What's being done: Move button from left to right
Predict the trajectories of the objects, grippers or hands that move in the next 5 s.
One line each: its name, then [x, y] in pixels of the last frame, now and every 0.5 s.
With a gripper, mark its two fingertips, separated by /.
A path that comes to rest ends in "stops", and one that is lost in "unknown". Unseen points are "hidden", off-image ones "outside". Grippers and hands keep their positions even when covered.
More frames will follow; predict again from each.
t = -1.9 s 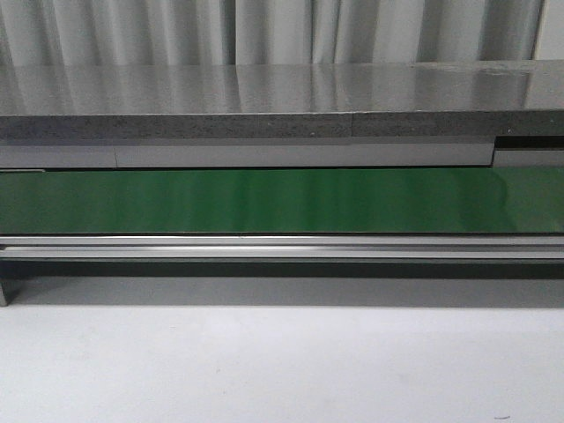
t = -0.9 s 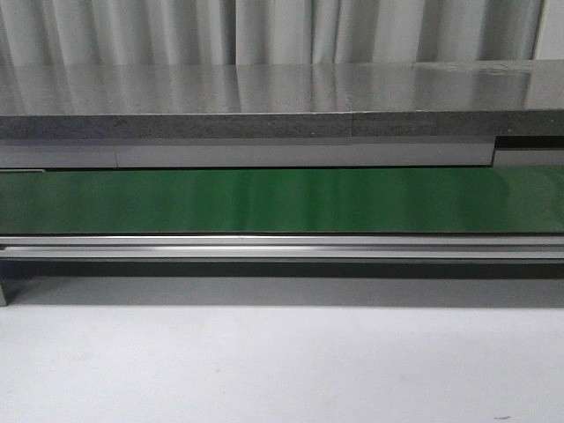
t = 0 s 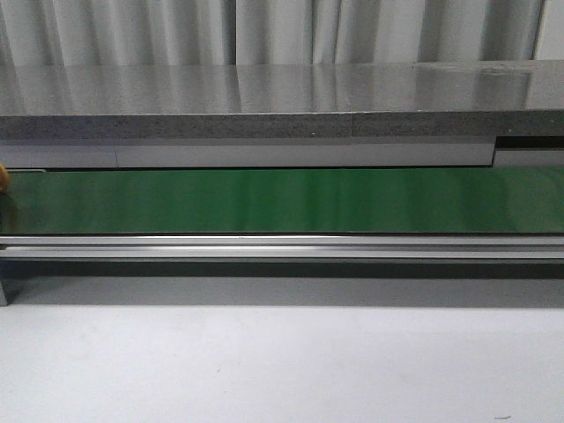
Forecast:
black push button with yellow cap: [3, 179] [19, 183] [49, 186] [79, 189] [110, 191] [148, 190] [188, 190] [227, 190] [265, 189] [305, 189] [346, 189]

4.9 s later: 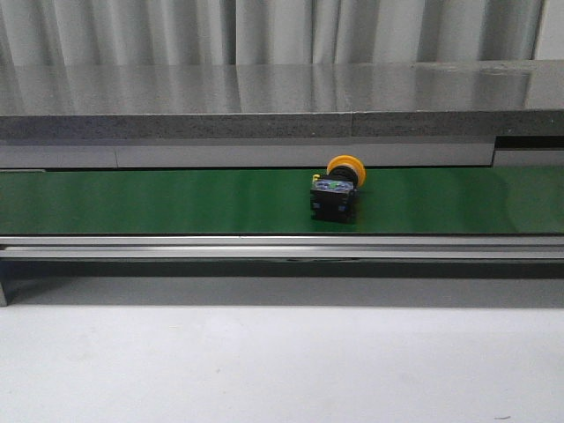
black push button with yellow cap: [337, 189] [377, 189] [417, 189] [456, 174] [491, 139] [525, 104] hidden hidden hidden hidden hidden
robot's right gripper: outside [511, 91]/outside [428, 133]/[496, 148] [429, 172]/[495, 179] [447, 192]/[487, 194] [474, 139]/[511, 138] outside outside outside outside outside

